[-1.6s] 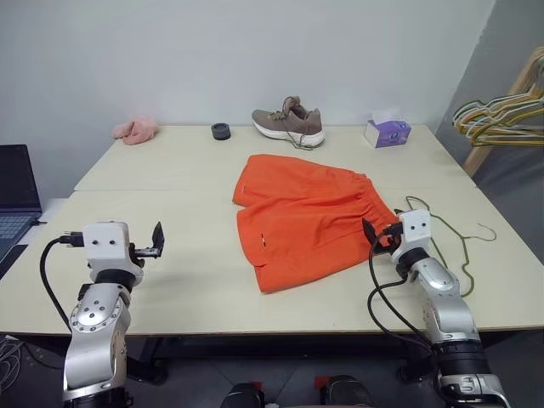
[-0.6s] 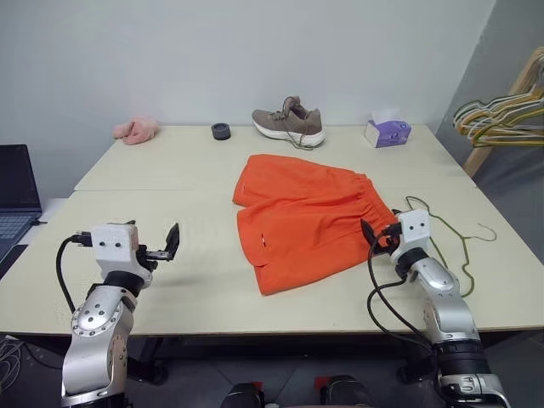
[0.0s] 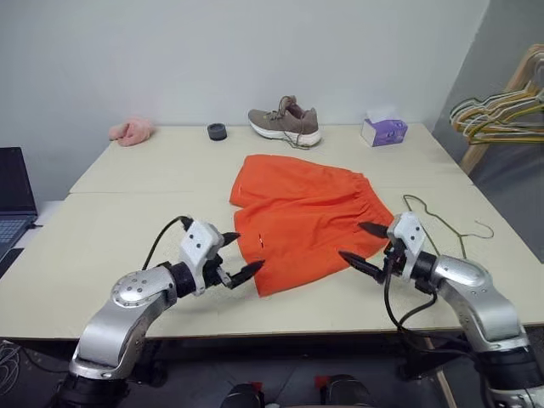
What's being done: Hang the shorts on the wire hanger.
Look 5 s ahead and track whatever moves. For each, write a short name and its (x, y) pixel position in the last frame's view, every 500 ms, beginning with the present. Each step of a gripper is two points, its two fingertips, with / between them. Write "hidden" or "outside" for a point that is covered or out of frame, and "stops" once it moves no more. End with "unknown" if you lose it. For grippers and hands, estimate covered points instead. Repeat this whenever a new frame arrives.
orange shorts: (302, 221) (291, 220) (280, 218) (271, 213) (266, 216) (263, 229) (265, 246) (267, 263) (269, 261) (270, 257) (262, 247)
olive green wire hanger: (445, 239) (432, 234) (419, 229) (415, 227) (417, 227) (420, 229) (427, 232) (434, 236) (431, 235) (429, 235) (416, 228)
left gripper: (241, 235)/(265, 260) (244, 251)/(260, 270) (248, 266)/(255, 279) (232, 262)/(235, 266) (224, 273)/(227, 276) (213, 297)/(216, 308) (211, 305)/(213, 335) (208, 312)/(210, 362) (230, 300)/(241, 345) (242, 234)/(262, 271) (271, 238)/(291, 271)
right gripper: (338, 252)/(358, 224) (340, 256)/(356, 225) (343, 261)/(354, 227) (340, 253)/(344, 221) (334, 243)/(333, 227) (340, 257)/(338, 247) (346, 293)/(336, 265) (351, 328)/(335, 283) (346, 294)/(347, 253) (346, 297)/(348, 257) (390, 222)/(419, 212)

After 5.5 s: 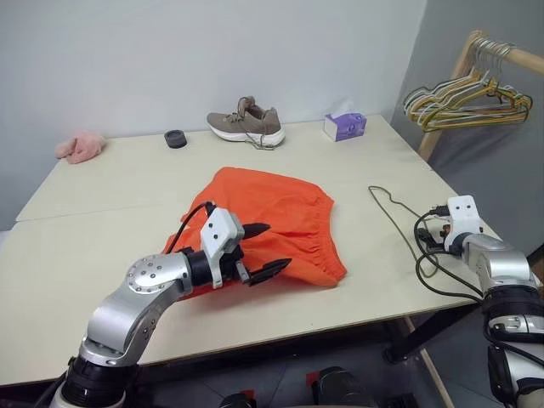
orange shorts: (258, 232) (254, 247) (252, 250) (252, 254) (257, 262) (263, 271) (268, 280) (264, 281) (263, 282) (263, 282) (263, 277)
olive green wire hanger: (410, 226) (409, 226) (408, 226) (409, 226) (408, 226) (404, 225) (401, 224) (398, 222) (395, 217) (379, 195) (330, 201)
left gripper: (271, 227)/(292, 259) (247, 260)/(268, 290) (246, 260)/(265, 291) (243, 263)/(262, 294) (250, 259)/(268, 290) (260, 249)/(279, 281) (271, 240)/(290, 273) (265, 242)/(283, 275) (263, 242)/(282, 274) (254, 229)/(275, 256) (254, 229)/(271, 254)
right gripper: (416, 230)/(447, 221) (356, 275)/(367, 242) (330, 300)/(324, 259) (328, 292)/(325, 276) (343, 274)/(348, 266) (364, 254)/(377, 239) (385, 234)/(407, 212) (401, 226)/(419, 215) (402, 222)/(405, 218) (387, 199)/(389, 196) (345, 192)/(346, 189)

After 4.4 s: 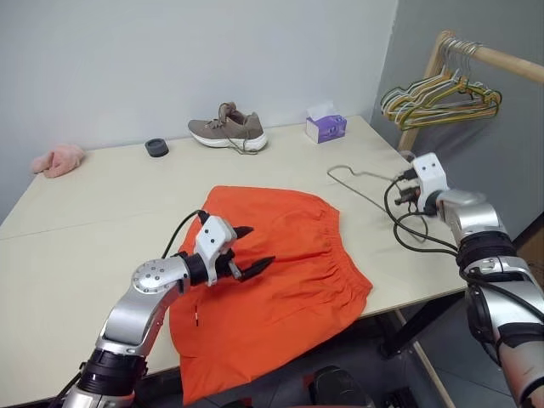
orange shorts: (263, 283) (263, 278) (264, 274) (264, 274) (264, 274) (263, 274) (263, 274) (263, 274) (261, 274) (252, 276) (257, 275)
olive green wire hanger: (388, 194) (340, 200) (291, 206) (288, 209) (287, 213) (293, 223) (299, 233) (317, 235) (367, 234) (405, 234) (378, 231)
left gripper: (254, 229)/(275, 257) (254, 229)/(272, 255) (254, 229)/(269, 252) (255, 239)/(263, 252) (254, 246)/(257, 251) (256, 250)/(257, 253) (258, 253)/(260, 257) (254, 229)/(262, 243) (236, 235)/(246, 250) (233, 252)/(242, 268) (233, 258)/(243, 274)
right gripper: (395, 201)/(398, 197) (354, 194)/(355, 190) (312, 187)/(312, 184) (317, 201)/(318, 186) (326, 220)/(328, 191) (333, 238)/(335, 210) (332, 247)/(333, 239) (349, 254)/(349, 250) (394, 273)/(396, 269) (421, 284)/(422, 280) (392, 276)/(393, 273)

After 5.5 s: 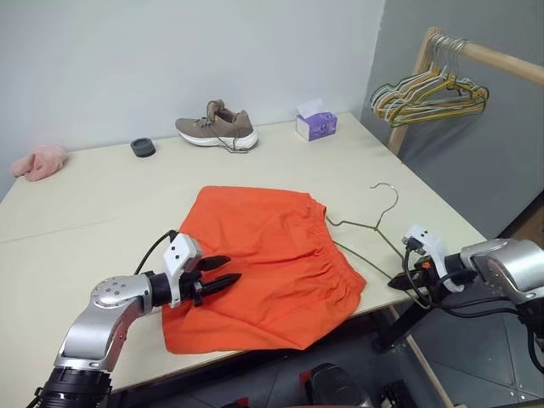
orange shorts: (260, 272) (263, 264) (256, 254) (246, 261) (241, 266) (243, 271) (242, 272) (238, 273) (235, 272) (240, 273) (245, 273)
olive green wire hanger: (367, 236) (344, 220) (310, 201) (290, 218) (283, 225) (287, 225) (279, 221) (276, 219) (269, 225) (264, 229) (257, 232)
left gripper: (231, 259)/(241, 275) (233, 252)/(244, 268) (205, 179)/(232, 200) (227, 192)/(239, 224) (233, 203)/(245, 228) (244, 233)/(247, 240) (237, 239)/(239, 242) (234, 238)/(236, 241) (227, 245)/(229, 249) (222, 253)/(224, 256) (212, 255)/(214, 257)
right gripper: (388, 286)/(388, 282) (354, 264)/(355, 260) (329, 238)/(331, 235) (320, 238)/(322, 235) (314, 240)/(316, 236) (324, 250)/(323, 230) (361, 262)/(367, 233) (322, 272)/(339, 250) (325, 260)/(330, 253) (341, 253)/(342, 249) (346, 253)/(346, 250)

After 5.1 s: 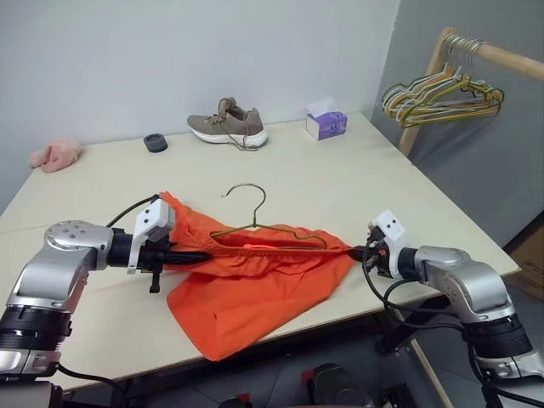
orange shorts: (246, 273) (248, 269) (252, 269) (259, 266) (267, 269) (264, 275) (265, 279) (269, 278) (276, 276) (281, 277) (287, 279)
olive green wire hanger: (255, 233) (252, 232) (268, 235) (272, 237) (281, 239) (282, 239) (285, 241) (290, 239) (304, 233) (313, 232) (322, 231)
left gripper: (210, 255)/(212, 258) (208, 247)/(210, 250) (224, 250)/(225, 253) (228, 251)/(230, 253) (238, 252)/(240, 254) (238, 252)/(239, 255) (236, 251)/(241, 256) (220, 237)/(237, 253) (205, 226)/(214, 245) (207, 228)/(212, 239) (209, 229)/(211, 233)
right gripper: (346, 253)/(347, 250) (344, 252)/(345, 249) (332, 240)/(332, 237) (329, 232)/(330, 228) (344, 257)/(349, 230) (337, 258)/(338, 226) (328, 253)/(325, 237) (330, 250)/(330, 246) (342, 250)/(342, 246) (349, 256)/(350, 252) (356, 263)/(357, 258)

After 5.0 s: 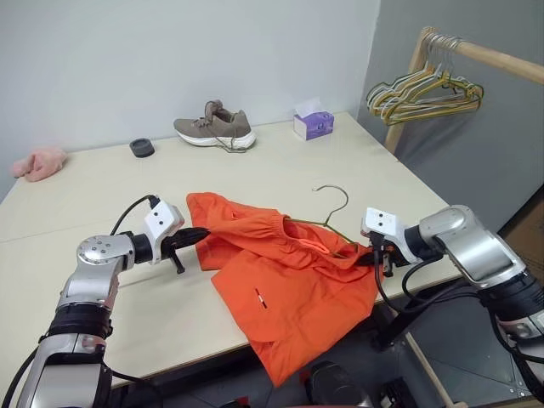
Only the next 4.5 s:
orange shorts: (287, 279) (296, 275) (321, 266) (412, 238) (497, 206) (506, 210) (506, 211) (507, 214) (510, 216) (534, 251)
olive green wire hanger: (322, 231) (334, 221) (368, 210) (414, 207) hidden hidden hidden hidden hidden hidden
left gripper: (209, 229)/(211, 233) (219, 220)/(225, 228) (258, 202)/(272, 224) (321, 182)/(338, 218) (361, 166)/(383, 208) (370, 157)/(394, 202) (383, 163)/(404, 210) (391, 164)/(410, 212) (347, 169)/(371, 207) (148, 212)/(193, 215)
right gripper: (356, 263)/(357, 258) (363, 257)/(364, 252) (388, 255)/(389, 251) (465, 239)/(466, 235) (523, 202)/(525, 199) (527, 187)/(529, 184) (527, 187)/(530, 182) (536, 183)/(542, 170) outside (326, 196)/(355, 178)

